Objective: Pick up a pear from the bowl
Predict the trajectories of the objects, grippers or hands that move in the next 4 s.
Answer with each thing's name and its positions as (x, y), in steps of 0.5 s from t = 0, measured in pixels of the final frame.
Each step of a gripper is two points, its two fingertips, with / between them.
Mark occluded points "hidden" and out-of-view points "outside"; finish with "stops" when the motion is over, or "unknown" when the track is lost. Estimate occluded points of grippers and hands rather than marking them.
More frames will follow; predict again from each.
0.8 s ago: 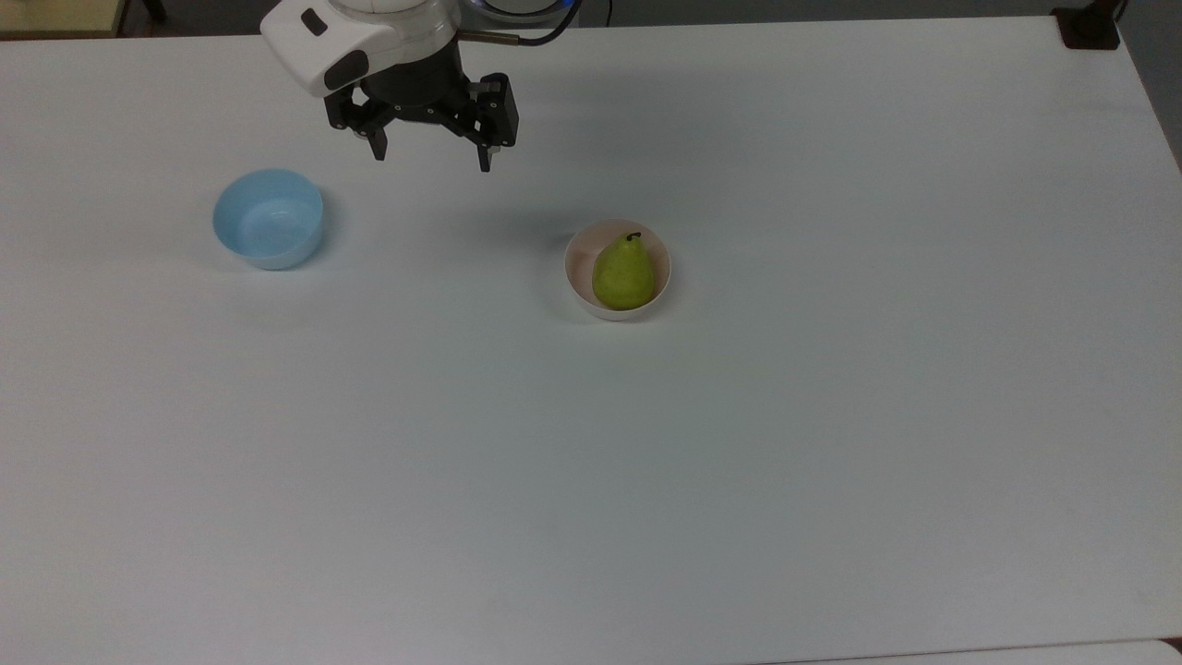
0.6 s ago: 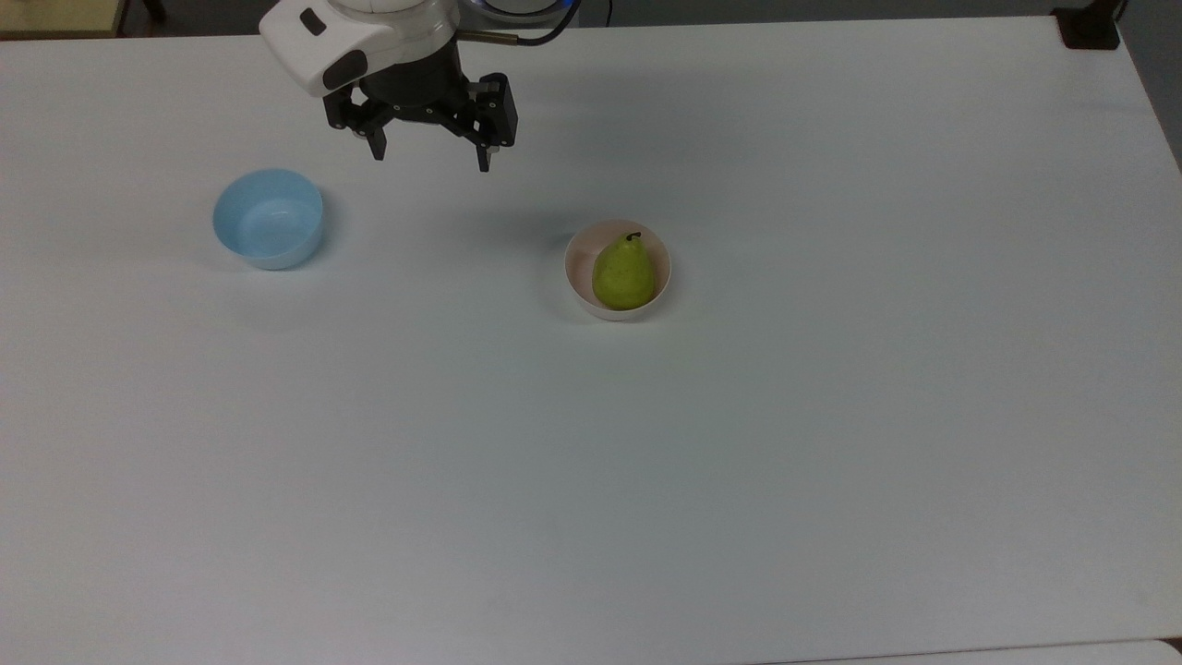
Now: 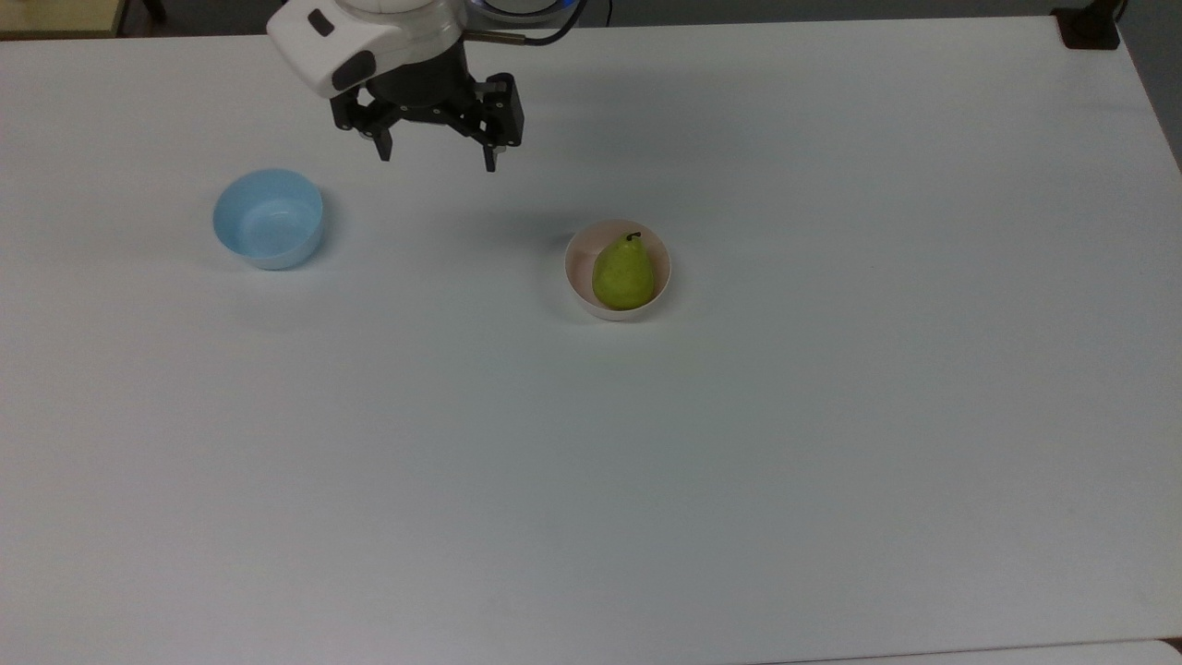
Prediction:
green pear: (624, 273) (624, 273) (624, 273) (624, 273) (621, 275) (618, 271) (576, 236) (446, 235) (452, 296)
black robot gripper: (386, 161)/(491, 172) (506, 179)/(608, 175) (559, 235)/(650, 227) (578, 267)/(663, 255) (587, 276)/(658, 263) (588, 268)/(651, 257) (546, 230)/(610, 226) (413, 226)/(479, 231) (423, 286)/(482, 290)

